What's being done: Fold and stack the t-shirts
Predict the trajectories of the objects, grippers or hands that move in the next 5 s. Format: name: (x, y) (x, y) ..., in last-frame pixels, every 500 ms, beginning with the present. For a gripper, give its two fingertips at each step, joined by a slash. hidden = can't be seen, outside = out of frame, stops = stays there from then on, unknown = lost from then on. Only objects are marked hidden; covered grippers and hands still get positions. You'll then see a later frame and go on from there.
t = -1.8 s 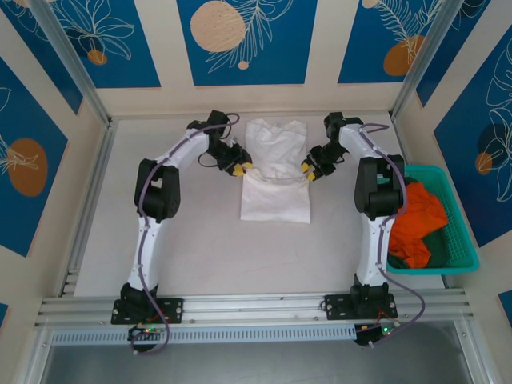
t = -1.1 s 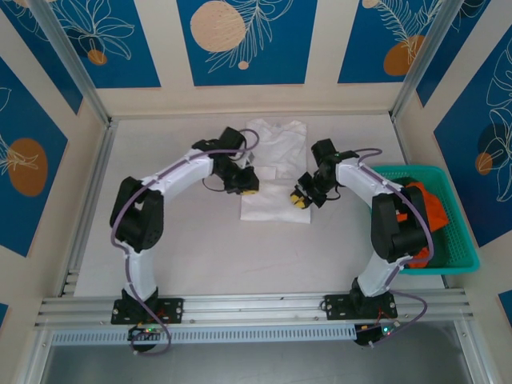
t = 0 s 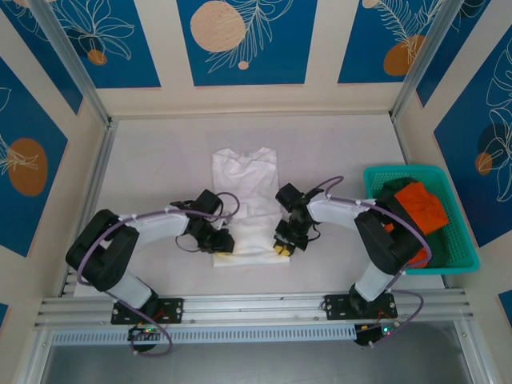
robot's left gripper: (227, 252)/(231, 251) (225, 235)/(233, 234) (226, 219)/(237, 216) (215, 200)/(226, 196) (237, 212)/(241, 211) (228, 214)/(237, 214) (217, 205)/(236, 201) (196, 249)/(215, 241) (203, 264)/(215, 257) (203, 252)/(203, 252) (206, 264)/(206, 264)
robot's right gripper: (279, 250)/(282, 252) (279, 232)/(284, 235) (275, 214)/(281, 217) (276, 197)/(281, 201) (260, 212)/(262, 213) (267, 213)/(272, 216) (270, 202)/(280, 212) (272, 249)/(287, 258) (268, 261)/(280, 266) (277, 259)/(278, 259) (280, 275)/(281, 275)

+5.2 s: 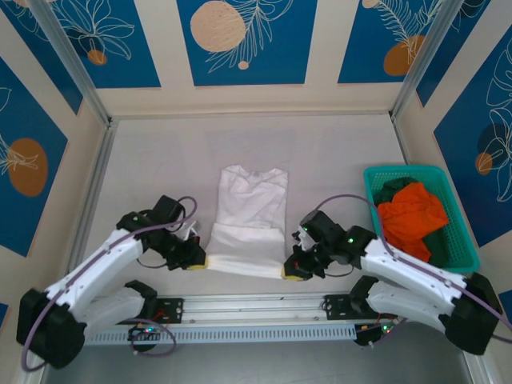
white t-shirt: (250, 223) (251, 219) (253, 212) (251, 198) (248, 188) (249, 191) (245, 218) (245, 228) (246, 229) (246, 229) (248, 216)
robot's left gripper: (205, 265)/(205, 265) (214, 247)/(214, 247) (223, 202)/(223, 202) (224, 173)/(224, 173) (203, 166)/(217, 154) (239, 190)/(248, 186) (226, 231)/(235, 230) (207, 234)/(223, 232) (209, 195)/(223, 189) (223, 200)/(227, 199) (223, 180)/(223, 180)
robot's right gripper: (285, 275)/(285, 276) (290, 258)/(291, 259) (286, 205)/(287, 205) (278, 164)/(278, 165) (280, 159)/(288, 169) (260, 188)/(264, 191) (261, 234)/(264, 236) (267, 236)/(280, 241) (281, 195)/(293, 201) (274, 203)/(280, 205) (279, 199)/(279, 199)

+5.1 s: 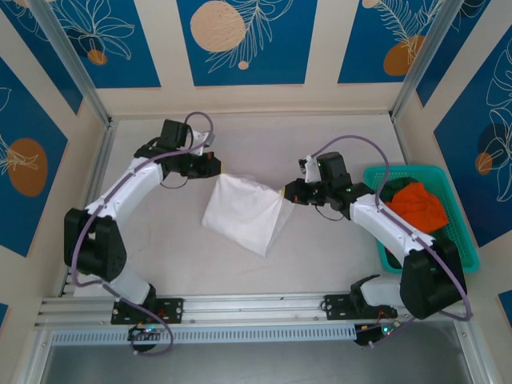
white t-shirt: (248, 213) (256, 203) (266, 205) (269, 213) (265, 218) (270, 218) (270, 218) (268, 216) (250, 200) (198, 172) (156, 150)
robot's left gripper: (223, 172)/(223, 172) (226, 162)/(242, 157) (247, 177)/(262, 176) (260, 215)/(275, 217) (271, 181)/(283, 181) (266, 170)/(282, 168) (242, 174)/(260, 177) (254, 198)/(259, 200) (226, 179)/(227, 179) (151, 148)/(152, 148) (130, 148)/(130, 148)
robot's right gripper: (284, 193)/(284, 193) (294, 192)/(294, 192) (306, 201)/(309, 203) (300, 197)/(304, 201) (290, 221)/(293, 223) (297, 223)/(303, 230) (299, 205)/(313, 218) (305, 211)/(319, 224) (307, 214)/(321, 227) (310, 213)/(325, 227) (307, 205)/(323, 218)

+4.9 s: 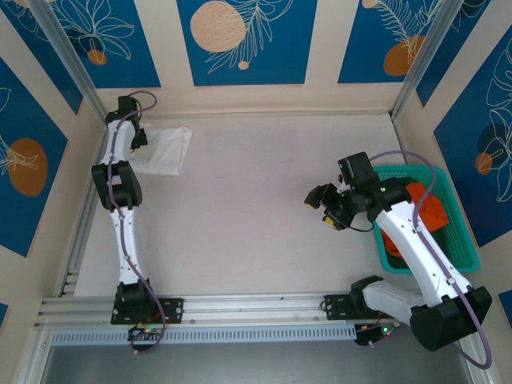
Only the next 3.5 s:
robot's left gripper: (132, 147)/(132, 147) (112, 151)/(136, 145) (139, 104)/(170, 94) (132, 192)/(163, 184) (126, 219)/(155, 212) (140, 195)/(168, 192) (151, 185)/(178, 186) (154, 185)/(181, 187)
robot's right gripper: (308, 205)/(324, 218) (304, 203)/(320, 216) (314, 175)/(341, 190) (307, 190)/(336, 193) (320, 206)/(348, 204) (317, 194)/(343, 192) (313, 182)/(338, 176) (318, 183)/(342, 178)

